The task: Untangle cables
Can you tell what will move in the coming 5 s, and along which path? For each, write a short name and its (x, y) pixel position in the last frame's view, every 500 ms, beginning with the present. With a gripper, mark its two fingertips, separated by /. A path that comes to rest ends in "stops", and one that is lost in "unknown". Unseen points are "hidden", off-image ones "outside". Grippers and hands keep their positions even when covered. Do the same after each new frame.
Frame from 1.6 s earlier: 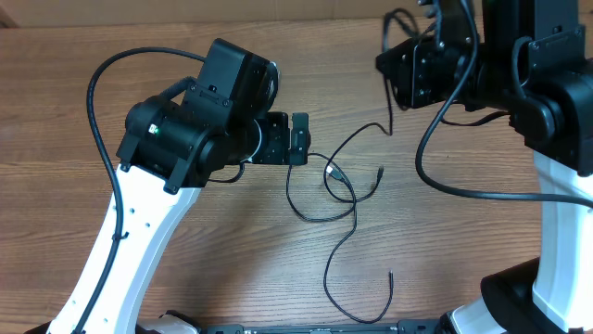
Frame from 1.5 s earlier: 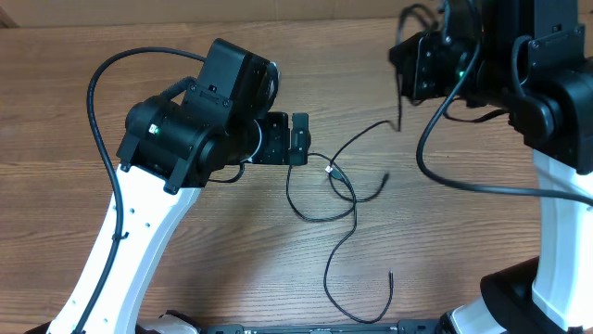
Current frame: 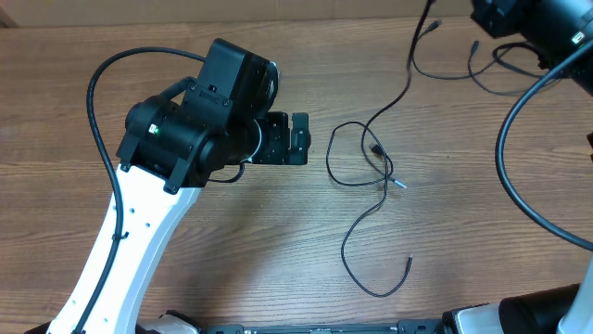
black cable with white USB plug: (370, 198) (364, 197) (357, 196) (351, 195) stops
long coiled black cable: (398, 95) (395, 96) (391, 97) (387, 98) (416, 102) (427, 118) (426, 142) (417, 174) (419, 179) stops
robot's right gripper: outside outside outside outside outside (528, 36)/(528, 36) (462, 99)/(462, 99) (419, 142)/(445, 148) (381, 126)/(424, 139) (376, 129)/(408, 149) (376, 135)/(399, 156)

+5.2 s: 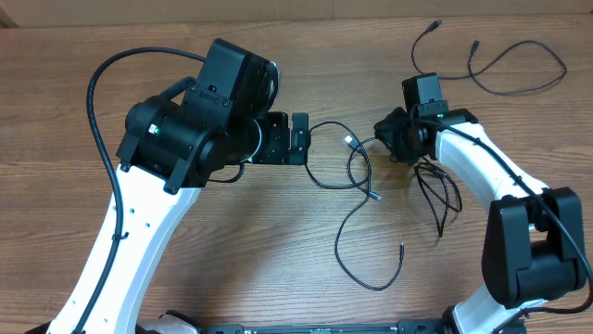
long coiled black cable: (419, 179) (421, 167) (408, 137) (408, 137) (406, 136) (408, 136) (408, 136) (408, 137) (421, 130) (439, 141) (448, 139)
robot's right gripper: (379, 136)/(389, 146) (383, 139)/(383, 139) (392, 94)/(392, 94) (413, 88)/(435, 104) (340, 127)/(360, 128) (319, 134)/(341, 130) (317, 137)/(334, 134) (324, 140)/(327, 140) (324, 125)/(324, 125) (365, 91)/(365, 91) (481, 109)/(485, 111)

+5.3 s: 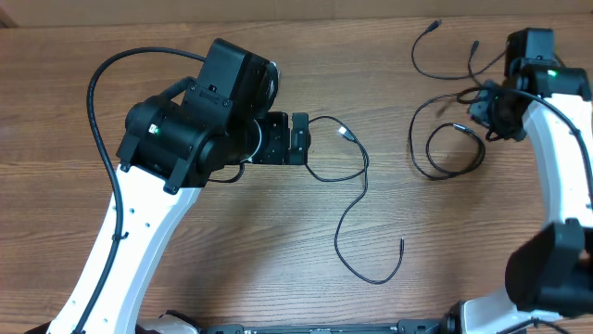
long coiled black cable: (452, 135) (449, 119) (449, 119) (448, 119) (442, 103) (473, 98) (531, 120) (537, 139) (520, 143) (495, 152) (495, 152)
robot's right gripper: (479, 121)/(492, 128) (465, 124)/(486, 135) (420, 137)/(447, 147) (415, 150)/(419, 151) (430, 105)/(430, 105) (499, 52)/(499, 52) (585, 59)/(585, 59) outside (564, 104)/(564, 104) (511, 93)/(523, 112) (564, 94)/(588, 131)

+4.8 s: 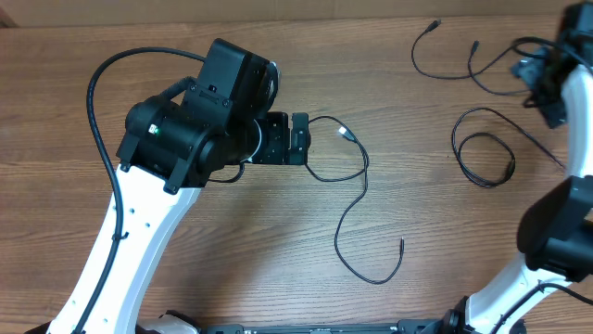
long coiled black cable: (495, 152) (495, 152) (495, 152) (495, 152) (495, 152) (495, 152) (495, 152) (494, 152) (496, 149) (490, 151) (481, 158)
robot's right gripper: (526, 81)/(553, 116) (588, 129)/outside (578, 161)/outside (584, 170)/(590, 181) (582, 183)/(582, 183) outside (575, 172)/(588, 202) (581, 179)/(585, 190) outside (585, 135)/(585, 135) (551, 147)/(552, 147)

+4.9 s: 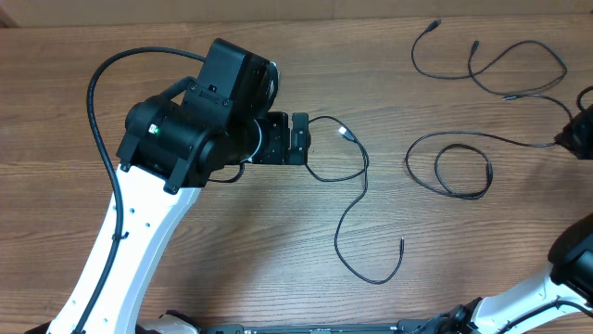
long coiled black cable: (482, 156) (477, 163) (476, 164) (476, 164) (476, 164) (477, 161) (481, 145) (486, 128) (485, 122) stops
robot's right gripper: (557, 141)/(557, 141) (543, 143)/(567, 168) (514, 152)/(529, 174) (425, 157)/(454, 173) (404, 169)/(444, 179) (418, 172)/(433, 176) (421, 143)/(425, 144) (449, 95)/(449, 95) (444, 83)/(456, 89) (433, 105)/(462, 121) (420, 118)/(457, 139)

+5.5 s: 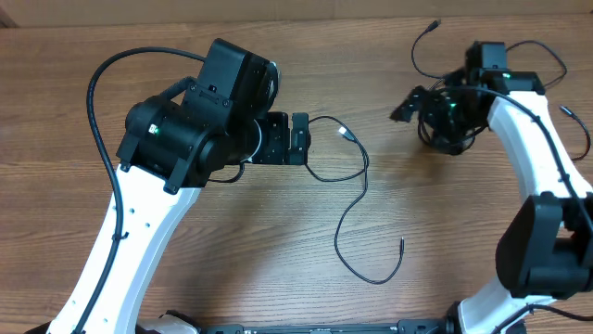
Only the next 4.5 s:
black cable with white USB plug: (350, 189) (350, 189) (350, 189) (350, 189) (350, 189) (350, 189) (348, 188) (349, 174) (404, 153) (477, 149)
robot's right gripper: (389, 121)/(422, 142) (346, 138)/(384, 148) (342, 128)/(380, 137) (344, 137)/(382, 142) (355, 160)/(380, 162) (358, 165)/(378, 167) (365, 170)/(370, 171) (369, 159)/(369, 159) (435, 111)/(435, 111) (529, 112)/(529, 112)

